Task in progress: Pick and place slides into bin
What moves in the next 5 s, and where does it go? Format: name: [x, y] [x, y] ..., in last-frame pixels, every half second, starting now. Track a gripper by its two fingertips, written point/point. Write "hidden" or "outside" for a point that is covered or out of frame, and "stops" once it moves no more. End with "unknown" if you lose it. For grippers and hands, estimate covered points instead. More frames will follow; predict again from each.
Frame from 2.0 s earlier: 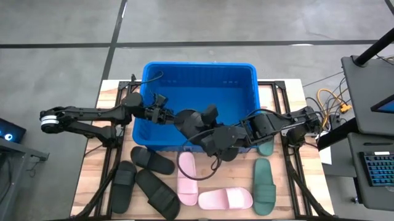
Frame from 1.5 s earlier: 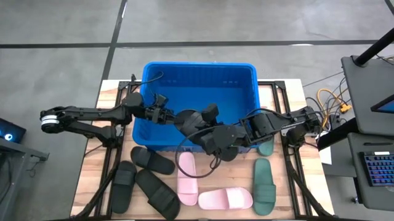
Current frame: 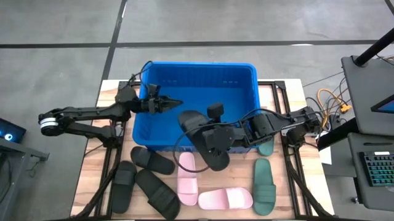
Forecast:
black slide sandal: [204, 140] [205, 130] [209, 117] [215, 105] [222, 103] [228, 100] [230, 101] stops
robot's left gripper: [182, 101]/[179, 102] [169, 94]/[162, 99] [151, 88]/[147, 96] [145, 86]/[144, 94] [139, 86]/[139, 93] [144, 86]/[144, 93] [149, 87]/[149, 93] stops
robot's right gripper: [201, 124]/[201, 124] [205, 114]/[205, 114] [211, 98]/[211, 98] [217, 87]/[217, 87] [224, 82]/[224, 82] [230, 86]/[230, 86] [233, 90]/[233, 90] stops

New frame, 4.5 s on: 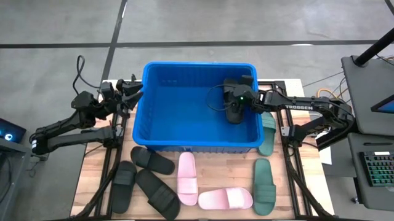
robot's right gripper: [233, 89]/[233, 89] [232, 90]/[232, 90] [232, 91]/[232, 91] [235, 93]/[235, 93] [233, 97]/[233, 97] [234, 97]/[234, 96] [234, 99]/[234, 97] [236, 101]/[237, 96] [237, 103]/[238, 99] [237, 101]/[239, 96] [237, 99]/[239, 95]

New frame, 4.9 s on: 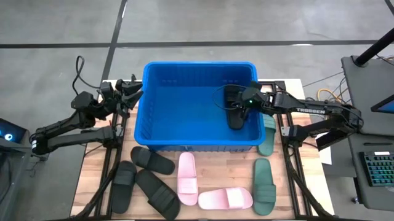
robot's left gripper: [149, 86]/[150, 92] [149, 86]/[150, 92] [150, 87]/[151, 93] [150, 87]/[151, 93] [151, 88]/[152, 94] [153, 95]/[152, 100] [154, 110]/[149, 114] [157, 120]/[153, 123] [165, 121]/[160, 126] [167, 131]/[162, 135] [167, 137]/[163, 142]
robot's right gripper: [237, 99]/[239, 95] [231, 98]/[233, 95] [224, 104]/[226, 100] [222, 114]/[224, 109] [223, 124]/[224, 119] [224, 128]/[224, 123] stops

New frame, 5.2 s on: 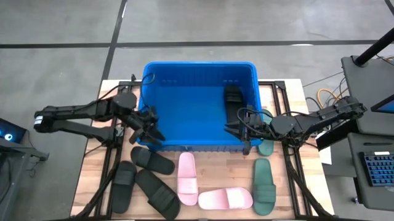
robot's left gripper: [164, 142]/[161, 146] [155, 151]/[153, 155] [143, 160]/[143, 164] [146, 160]/[147, 165] [149, 170]/[149, 176] [142, 162]/[143, 168] [144, 176]/[143, 184] [146, 191]/[145, 200] [148, 203]/[148, 210] [152, 203]/[153, 208] [155, 207]/[156, 212]

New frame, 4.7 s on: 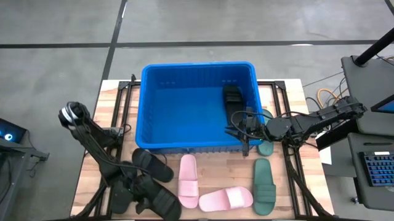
large black slide sandal: [158, 197] [159, 198] [159, 198] [154, 198] [151, 197] [159, 176] [166, 145] [169, 114] [178, 108] [188, 106] [196, 105]
robot's left gripper: [154, 205]/[155, 210] [155, 207]/[157, 213] [154, 210]/[155, 210] [148, 212]/[148, 212] [142, 210]/[142, 210] [152, 181]/[152, 181] [160, 162]/[160, 162] [168, 125]/[168, 125] [182, 121]/[182, 121] [195, 120]/[195, 120] [204, 119]/[204, 119]
robot's right gripper: [224, 131]/[224, 128] [224, 131]/[224, 128] [224, 131]/[224, 128] [224, 131]/[224, 128] [224, 131]/[224, 128] [224, 130]/[224, 128] [224, 127]/[224, 125] [227, 118]/[228, 114] [228, 122]/[228, 112] [222, 121]/[224, 111] [218, 118]/[221, 107]

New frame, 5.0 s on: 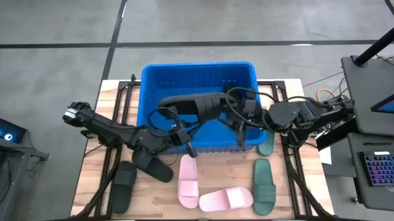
large black slide sandal: [196, 105] [196, 104] [199, 105] [199, 107] [199, 109] [201, 108] [204, 105] [215, 98] [224, 91] [225, 87] [222, 89]
robot's left gripper: [204, 119]/[204, 119] [204, 118]/[204, 118] [208, 122]/[208, 122] [208, 123]/[208, 123] [208, 123]/[208, 123] [208, 122]/[208, 123] [205, 114]/[209, 124] [193, 103]/[200, 115] [168, 89]/[175, 102] [163, 95]/[167, 107] [158, 91]/[163, 103]
robot's right gripper: [218, 118]/[221, 107] [219, 118]/[222, 108] [217, 117]/[220, 106] [218, 116]/[219, 113] [218, 114]/[218, 114] [220, 112]/[220, 112] [223, 110]/[223, 110] [234, 99]/[234, 99] [243, 94]/[243, 94] [240, 88]/[240, 88] [239, 84]/[239, 84]

